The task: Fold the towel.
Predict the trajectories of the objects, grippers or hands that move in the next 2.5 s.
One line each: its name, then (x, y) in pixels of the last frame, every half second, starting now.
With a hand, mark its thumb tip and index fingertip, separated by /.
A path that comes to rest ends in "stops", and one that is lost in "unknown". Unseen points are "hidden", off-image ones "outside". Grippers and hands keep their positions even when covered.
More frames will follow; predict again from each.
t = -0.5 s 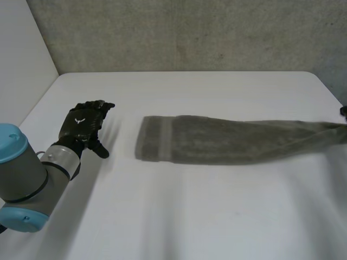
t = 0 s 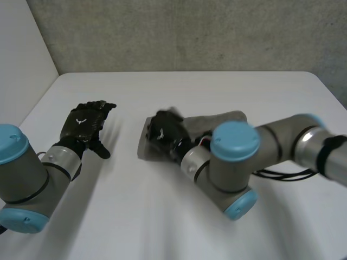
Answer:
grey towel: (194, 139) (196, 141) (196, 141) (196, 145) (188, 145) (190, 145)
left hand: (108, 156)/(115, 106) (135, 140)/(146, 88) (152, 154)/(165, 106) (135, 125)/(145, 68) (131, 120)/(139, 62) (169, 157)/(186, 113)
right hand: (158, 150)/(148, 134) (237, 144)/(212, 106) (255, 165)/(241, 140) (228, 122)/(215, 105) (204, 139)/(175, 96) (216, 165)/(200, 127)

